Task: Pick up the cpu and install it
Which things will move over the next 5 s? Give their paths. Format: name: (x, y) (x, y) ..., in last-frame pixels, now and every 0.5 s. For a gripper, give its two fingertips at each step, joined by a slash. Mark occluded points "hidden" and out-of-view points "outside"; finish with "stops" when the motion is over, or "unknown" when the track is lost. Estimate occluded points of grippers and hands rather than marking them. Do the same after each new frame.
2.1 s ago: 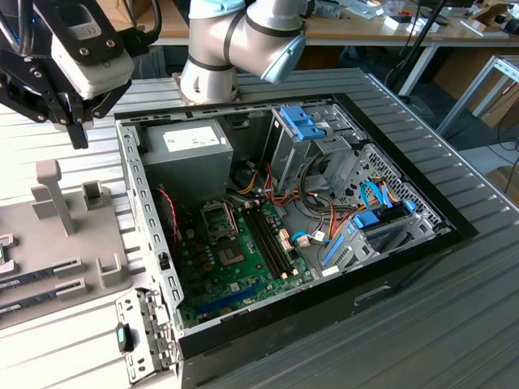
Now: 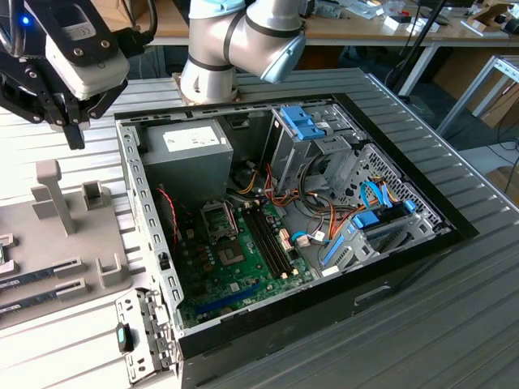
gripper: (78, 143)/(78, 143) (77, 143)/(77, 143) (77, 143)/(76, 143) (76, 143)/(75, 143) (75, 143)/(75, 143) (72, 144)/(72, 144) (72, 144)/(71, 144) (67, 145)/(66, 145) (64, 145)/(64, 145) (61, 145)/(60, 145) (58, 146)/(58, 146)

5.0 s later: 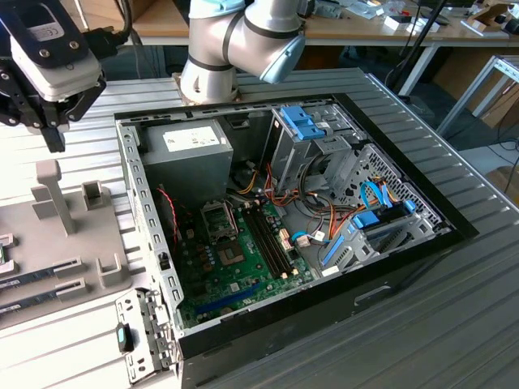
gripper: (58, 146)/(58, 146) (54, 146)/(54, 146) (50, 147)/(50, 147) (45, 147)/(45, 147) (41, 148)/(40, 148) (36, 149)/(36, 149) (32, 149)/(32, 149) (15, 151)/(14, 151) (1, 153)/(0, 153) stops

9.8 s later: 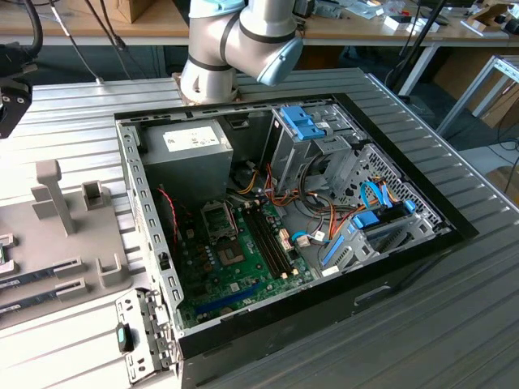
gripper: outside outside outside outside outside outside outside outside outside outside (2, 160)/outside

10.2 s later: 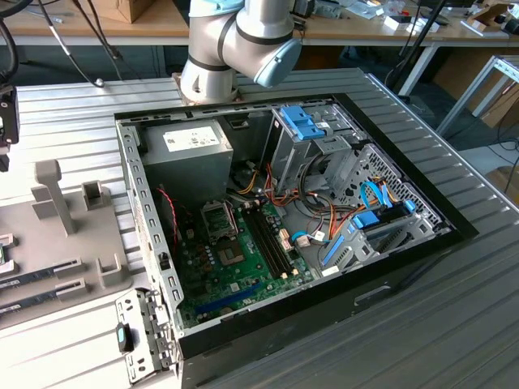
gripper: (3, 166)/outside (4, 167)/outside (2, 169)/outside (3, 171)/outside (3, 172)/outside (4, 173)/outside (4, 174)/outside (5, 175)/outside (6, 177)/outside stops

